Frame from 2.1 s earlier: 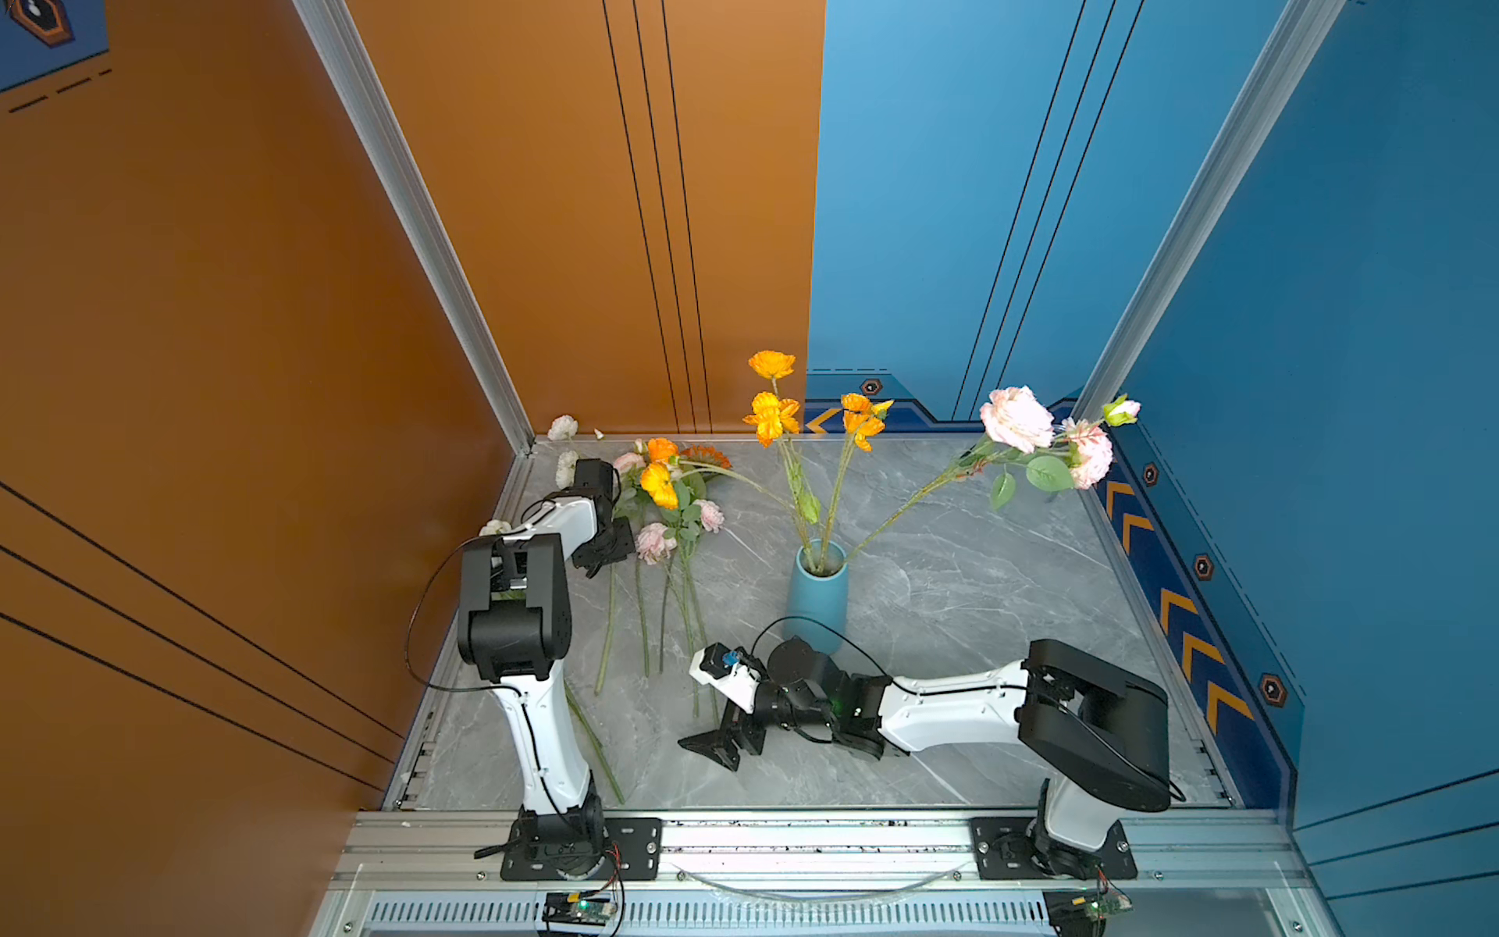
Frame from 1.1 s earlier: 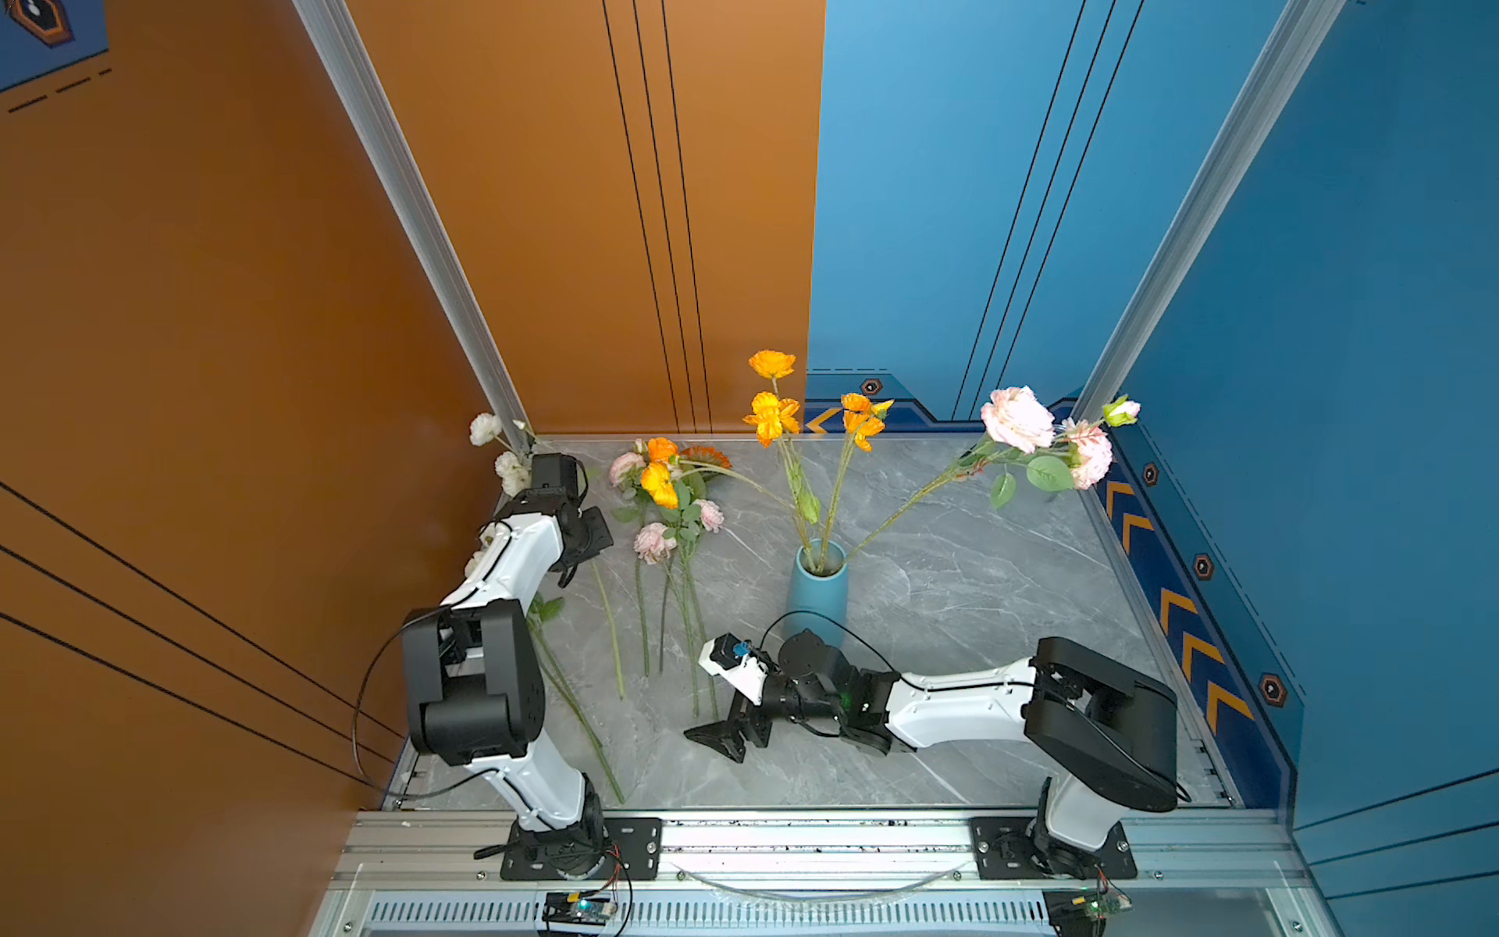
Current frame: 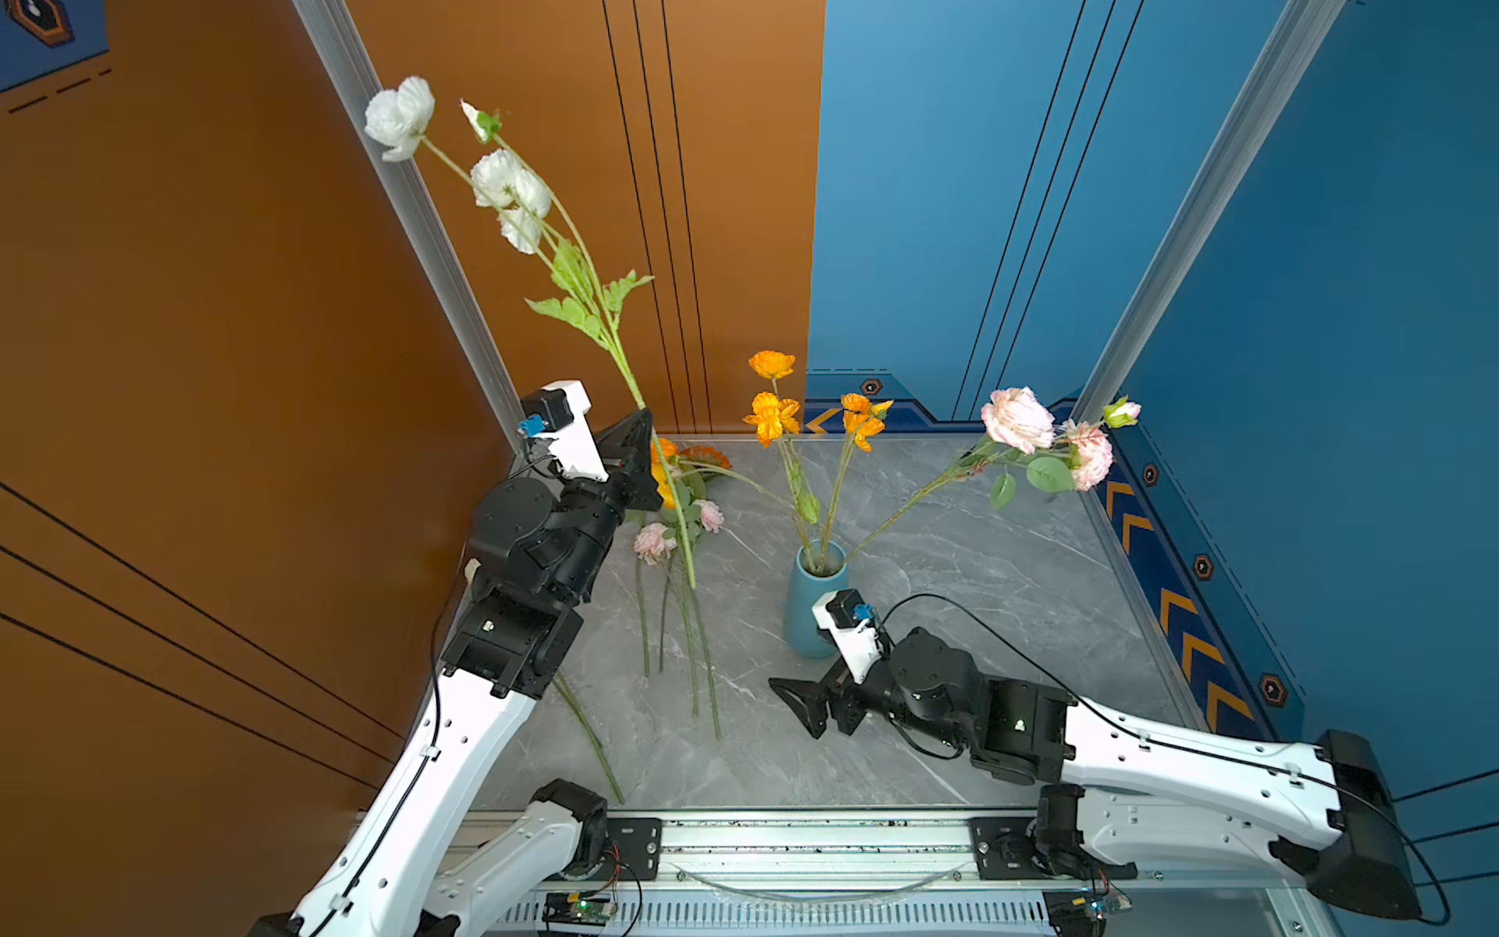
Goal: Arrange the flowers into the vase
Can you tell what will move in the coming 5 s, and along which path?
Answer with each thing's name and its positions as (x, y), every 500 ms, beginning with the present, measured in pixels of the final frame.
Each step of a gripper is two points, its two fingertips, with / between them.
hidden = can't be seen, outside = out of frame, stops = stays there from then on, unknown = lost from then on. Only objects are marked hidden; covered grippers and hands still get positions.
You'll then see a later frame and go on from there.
white poppy stem: (557, 286) (638, 273) (720, 280) (743, 347) (757, 423) (741, 452) (716, 475) (696, 499) (698, 523) (726, 573) (717, 572)
robot's left gripper: (645, 412)/(648, 412) (761, 412)/(764, 413) (805, 425)/(808, 426) (829, 492)/(832, 494) (817, 525)/(819, 527) (805, 544)/(814, 550) (780, 536)/(825, 557) (769, 539)/(824, 576) (698, 550)/(756, 590) (580, 584)/(645, 569) (519, 667)/(565, 623)
robot's right gripper: (773, 681)/(818, 631) (882, 620)/(940, 595) (878, 624)/(937, 600) (868, 625)/(925, 601) (863, 624)/(919, 600) (863, 625)/(918, 601) (864, 624)/(919, 601) (867, 624)/(923, 602) (865, 621)/(920, 598) (816, 657)/(868, 614) (730, 711)/(776, 655)

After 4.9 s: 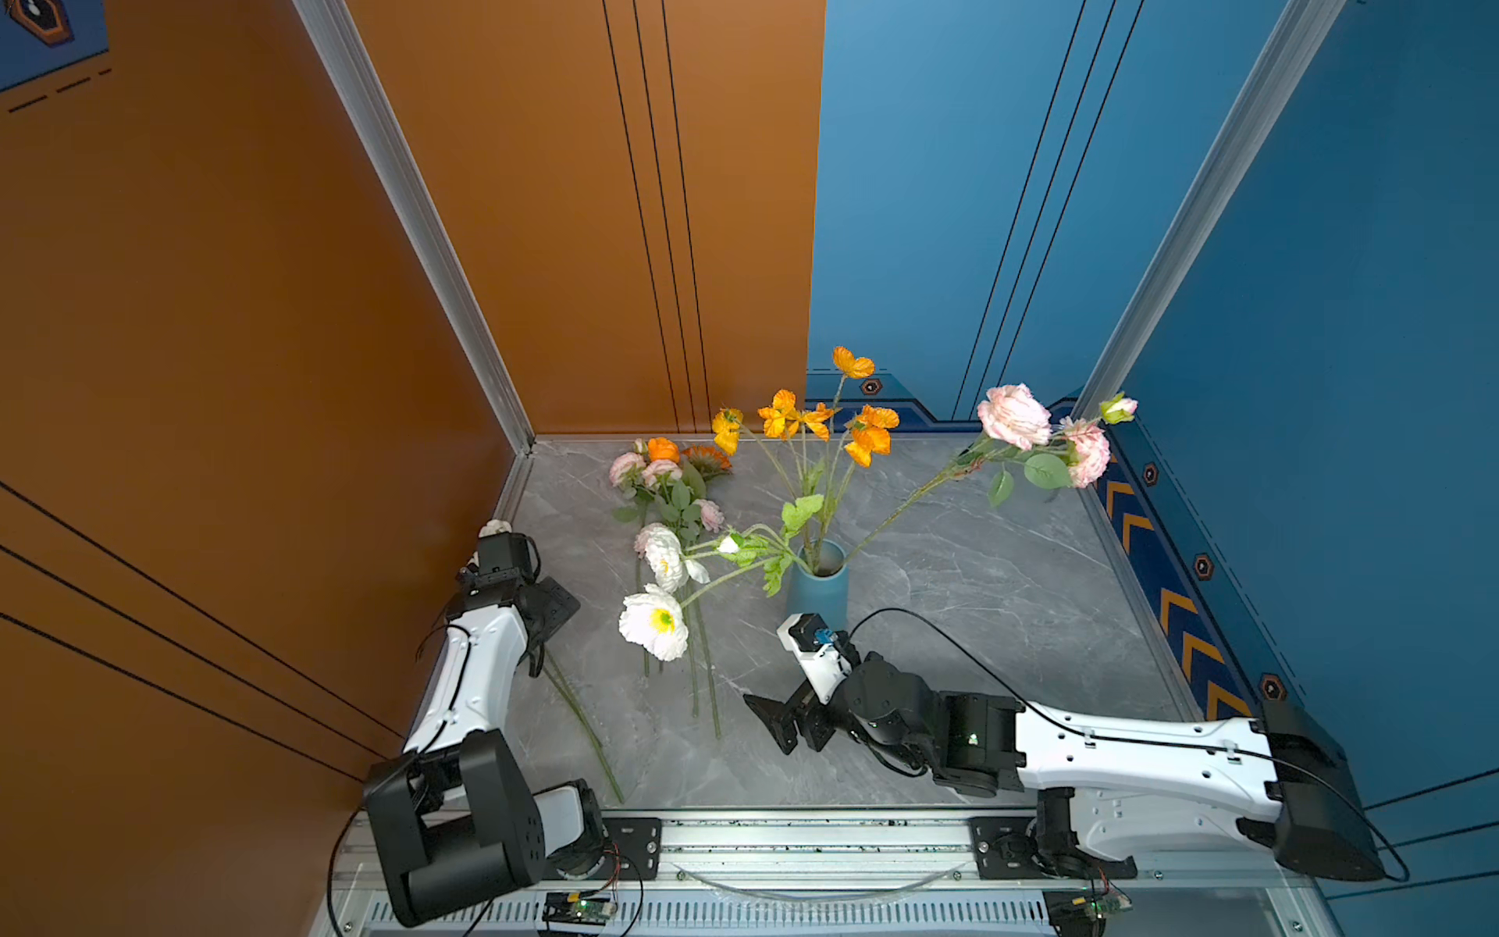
white rose: (543, 651) (543, 651) (544, 651) (551, 646) (564, 627) (596, 575) (602, 547) (540, 442) (518, 396) (591, 359) (694, 274)
cream rose with leaves: (532, 644) (532, 644) (532, 644) (535, 642) (543, 629) (554, 609) stops
robot's left gripper: (510, 658)/(559, 610) (505, 661)/(529, 639) (516, 671)/(533, 657) (535, 671)/(552, 658) (544, 638)/(559, 627) (577, 609)/(579, 608) (595, 567)/(597, 567) (545, 521)/(548, 520) (568, 539)/(572, 540) (615, 621)/(617, 625) (692, 470)/(694, 472)
robot's right gripper: (746, 698)/(795, 644) (706, 708)/(745, 655) (708, 680)/(739, 640) (712, 666)/(741, 630) (712, 667)/(741, 633) (709, 672)/(738, 637) (697, 706)/(727, 658) (747, 689)/(786, 641) (846, 647)/(897, 614) (856, 640)/(911, 607) (883, 636)/(940, 611)

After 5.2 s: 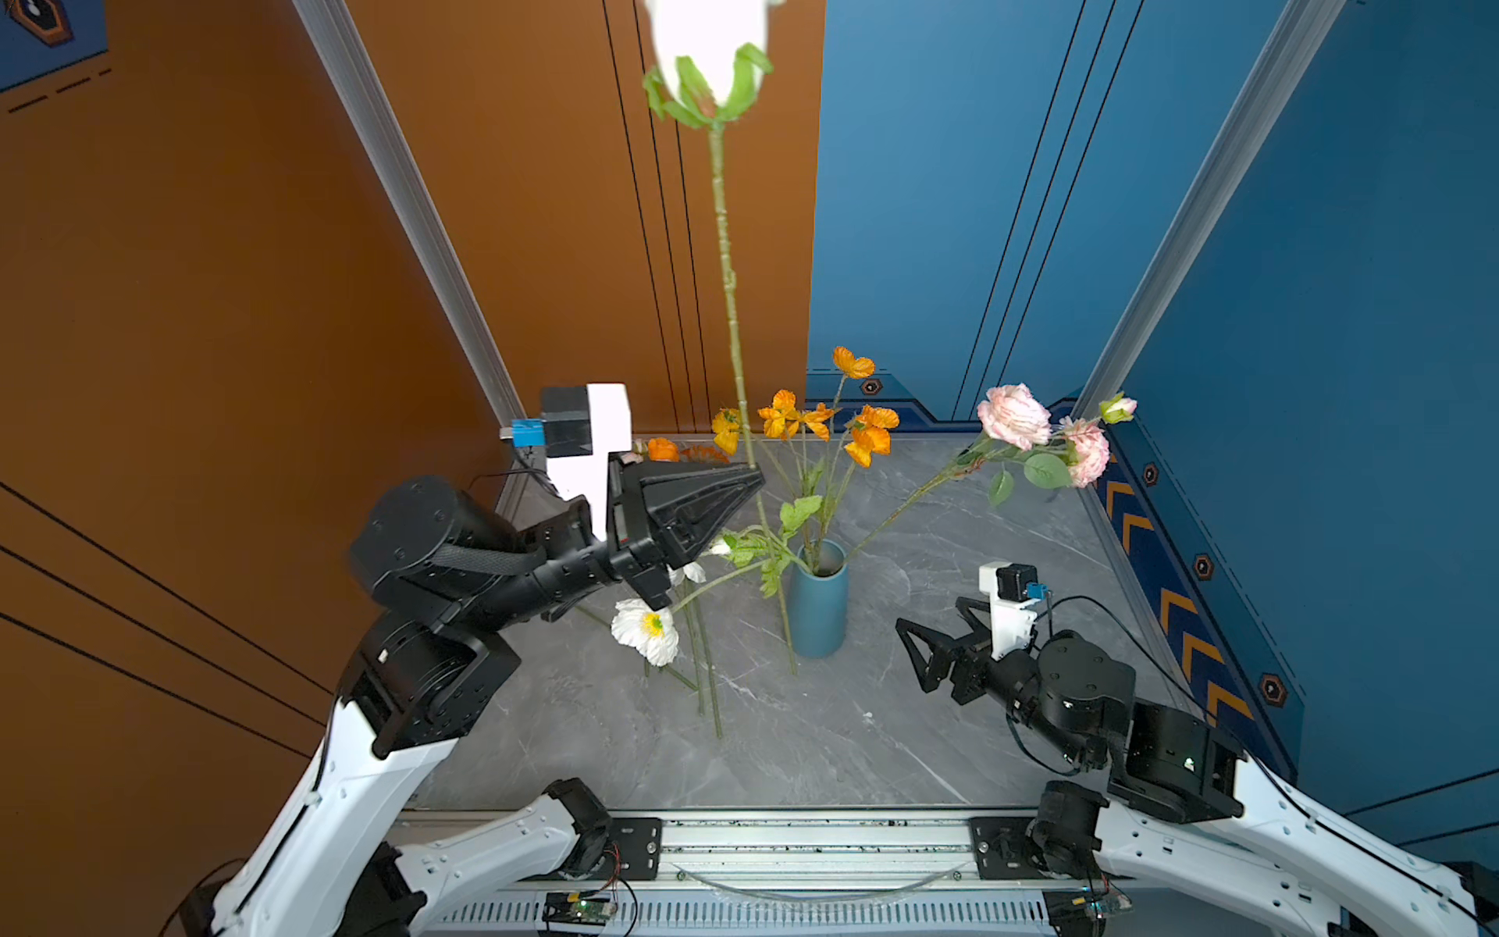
white poppy stem: (714, 574) (772, 596) (754, 593) (731, 577) (707, 561) (684, 535) (679, 539) (677, 511) (678, 509) (679, 515) (683, 531)
white rose: (728, 246) (1078, 361) (972, 335) (1009, 369) (1046, 403) (966, 376) (935, 413) (899, 486) (890, 501) stops
robot's left gripper: (770, 470)/(772, 473) (945, 480)/(947, 483) (834, 435)/(837, 438) (911, 434)/(914, 439) (940, 515)/(942, 517) (873, 439)/(876, 441) (867, 487)/(869, 488) (825, 520)/(848, 536) (786, 509)/(851, 557) (772, 594)/(819, 660) (746, 599)/(796, 659)
robot's right gripper: (896, 624)/(954, 604) (893, 613)/(950, 597) (873, 604)/(927, 587) (880, 605)/(932, 587) (887, 617)/(938, 600) (878, 617)/(931, 601) (877, 607)/(930, 594) (865, 605)/(915, 588) (863, 618)/(913, 595) (852, 651)/(899, 619) (803, 614)/(849, 574)

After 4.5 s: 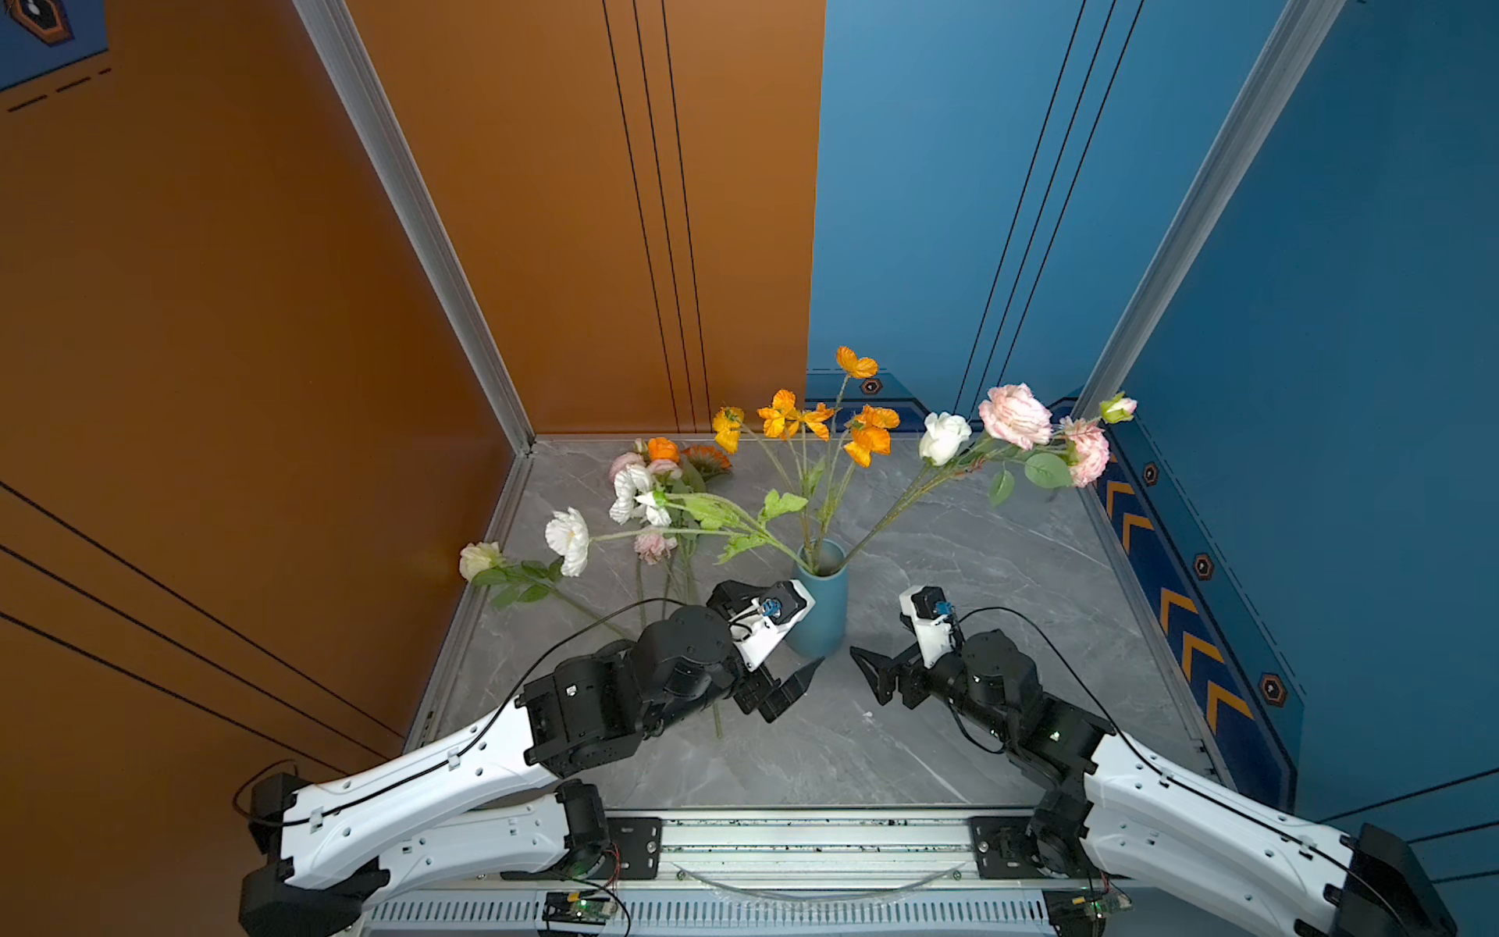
white poppy stem: (679, 515) (683, 531) (686, 546) (686, 552) (706, 531) (718, 422) (748, 389) (772, 363) stops
white rose: (890, 501) (884, 495) (878, 490) (872, 483) (884, 465) (894, 392) (905, 367) (914, 355) stops
teal vase: (815, 602) (813, 603) (810, 604) (808, 602) (823, 585) (831, 507) (841, 470) (853, 454) stops
orange poppy stem: (815, 450) (806, 450) (796, 450) (785, 452) (800, 435) (816, 357) (831, 329) (848, 320) stops
large pink rose spray: (1000, 464) (991, 453) (981, 443) (966, 430) (985, 422) (999, 350) (1006, 332) stops
robot's left gripper: (772, 594)/(819, 660) (746, 599)/(796, 659) (747, 599)/(796, 658) (745, 597)/(794, 655) (749, 593)/(799, 650) (756, 566)/(805, 619) (744, 539)/(795, 586) (753, 524)/(803, 567) (757, 518)/(807, 561) (754, 516)/(806, 559) (741, 500)/(799, 536)
robot's right gripper: (852, 651)/(899, 619) (803, 614)/(849, 574) (781, 581)/(828, 544) (785, 569)/(823, 540) (797, 549)/(837, 524) (811, 465)/(851, 446) (832, 416)/(871, 403) (837, 412)/(875, 400) (841, 409)/(882, 397) (839, 403)/(887, 389) (847, 430)/(896, 416)

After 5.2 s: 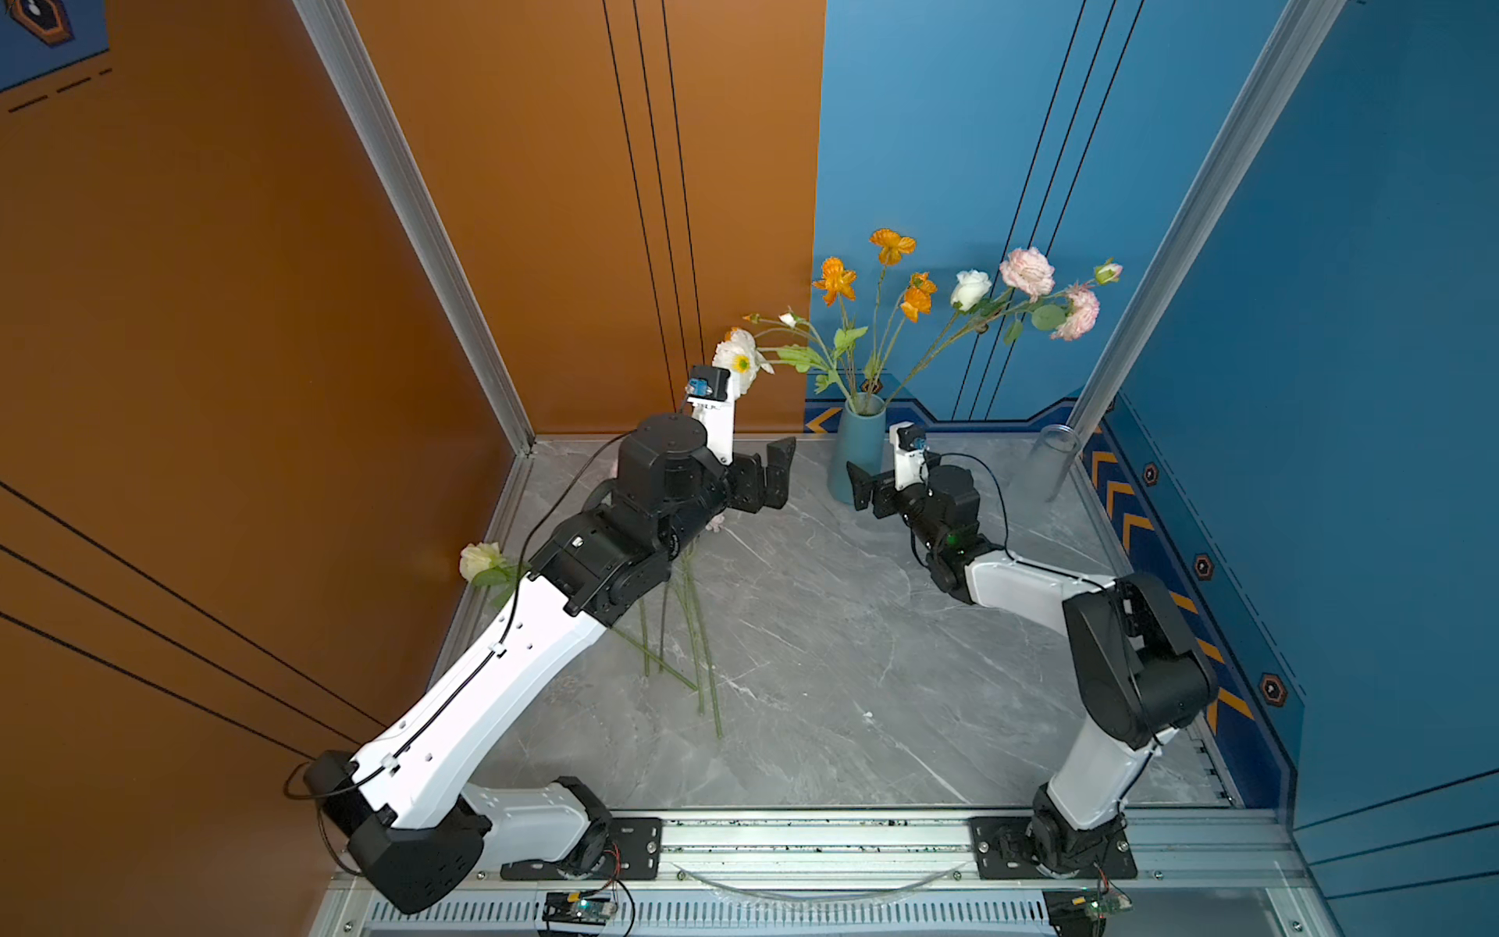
clear glass vase: (1045, 466) (1045, 466) (1045, 466) (1045, 466) (1045, 466) (1045, 466) (1040, 470) (993, 477) (909, 503) (840, 561) (813, 590)
robot's left gripper: (720, 429)/(792, 443) (713, 516)/(780, 530) (799, 520)/(859, 557) (817, 489)/(875, 526) (816, 476)/(874, 510) (815, 470)/(873, 504) (811, 472)/(870, 505) (786, 477)/(847, 512) (712, 505)/(777, 539) (677, 541)/(741, 574) (676, 543)/(741, 574)
robot's right gripper: (849, 464)/(901, 449) (899, 526)/(962, 520) (1046, 532)/(1114, 553) (1032, 483)/(1091, 494) (1030, 445)/(1087, 453) (1026, 445)/(1076, 450) (1029, 442)/(1067, 444) (987, 454)/(1023, 453) (881, 477)/(917, 463) (807, 543)/(840, 522) (786, 574)/(817, 550)

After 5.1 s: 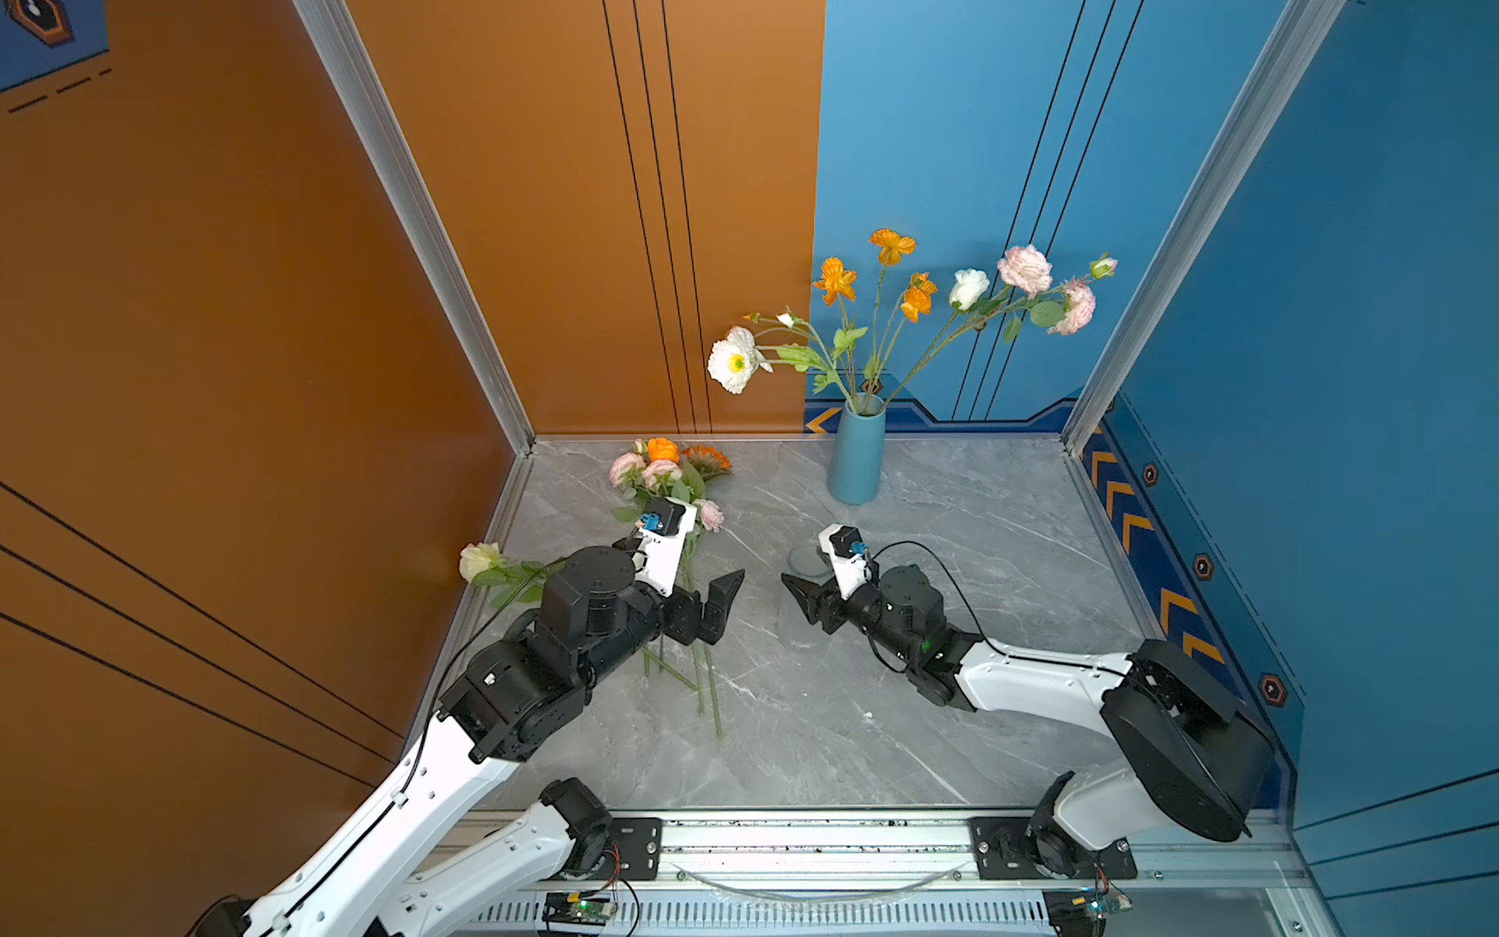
cream rose with leaves: (557, 602) (557, 602) (557, 602) (557, 602) (557, 602) (557, 602) (557, 602) (557, 602) (557, 602) (560, 595) (549, 567)
robot's left gripper: (676, 543)/(741, 574) (678, 544)/(742, 574) (691, 547)/(754, 575) (676, 543)/(740, 559) (671, 547)/(733, 553) (602, 562)/(660, 538) (581, 624)/(633, 589) (588, 647)/(632, 606) (590, 634)/(614, 609) (595, 619)/(608, 604) (594, 593)/(596, 591)
robot's right gripper: (786, 574)/(817, 550) (779, 579)/(824, 547) (798, 593)/(848, 560) (808, 590)/(864, 557) (747, 564)/(811, 538) (740, 604)/(799, 594) (745, 598)/(803, 599) (832, 567)/(880, 569) (740, 607)/(791, 581) (697, 587)/(743, 553) (713, 605)/(754, 568)

